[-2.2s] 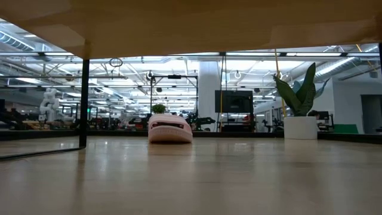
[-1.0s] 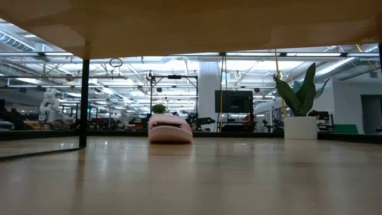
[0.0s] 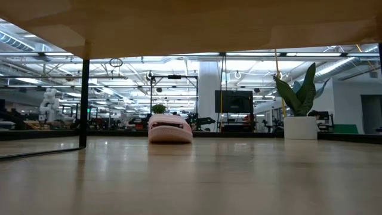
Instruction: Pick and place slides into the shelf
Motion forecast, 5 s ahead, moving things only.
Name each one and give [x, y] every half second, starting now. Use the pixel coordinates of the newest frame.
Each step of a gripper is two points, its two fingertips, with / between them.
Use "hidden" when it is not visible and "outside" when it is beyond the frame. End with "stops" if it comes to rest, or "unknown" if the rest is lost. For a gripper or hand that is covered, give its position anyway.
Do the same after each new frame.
left gripper: outside outside outside outside outside outside outside outside outside [164, 36]/[164, 2] [165, 45]/[164, 9]

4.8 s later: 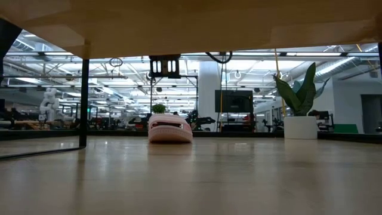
left gripper: [165, 43]/[164, 7] [165, 48]/[164, 12] [164, 47]/[164, 16] [164, 39]/[164, 24] [164, 35]/[164, 28] [158, 32]/[159, 26] [153, 21]/[153, 15] [146, 18]/[147, 12] [140, 18]/[141, 12] [137, 10]/[139, 4] [138, 10]/[140, 4]

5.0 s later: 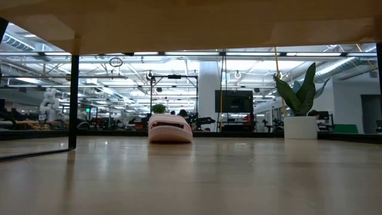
left gripper: [138, 10]/[140, 4] [138, 11]/[140, 5] [137, 11]/[139, 5] outside [143, 33]/[149, 3] outside outside outside outside outside outside

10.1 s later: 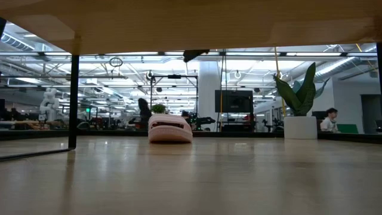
pink slide sandal: [170, 129] [170, 129] [170, 129] [170, 129] [170, 129] [169, 129] [168, 130] [165, 130] [162, 130] [159, 131] [166, 112]
right gripper: [185, 62]/[184, 54] [173, 76]/[171, 67] [171, 99]/[168, 91] [172, 105]/[168, 98] [171, 111]/[168, 104] [172, 116]/[169, 109] [172, 122]/[170, 115] [171, 124]/[169, 116] [168, 124]/[167, 116] [165, 124]/[165, 118] [169, 105]/[170, 99]

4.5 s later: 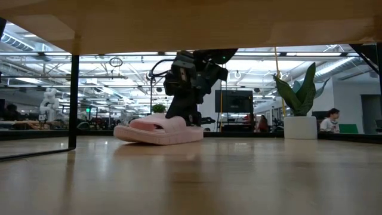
pink slide sandal: [159, 131] [166, 112] [173, 94] [178, 79] hidden hidden hidden hidden hidden hidden hidden
right gripper: [165, 124]/[165, 118] [169, 105]/[170, 99] [174, 86]/[175, 81] [178, 71]/[178, 66] outside outside outside outside outside outside outside

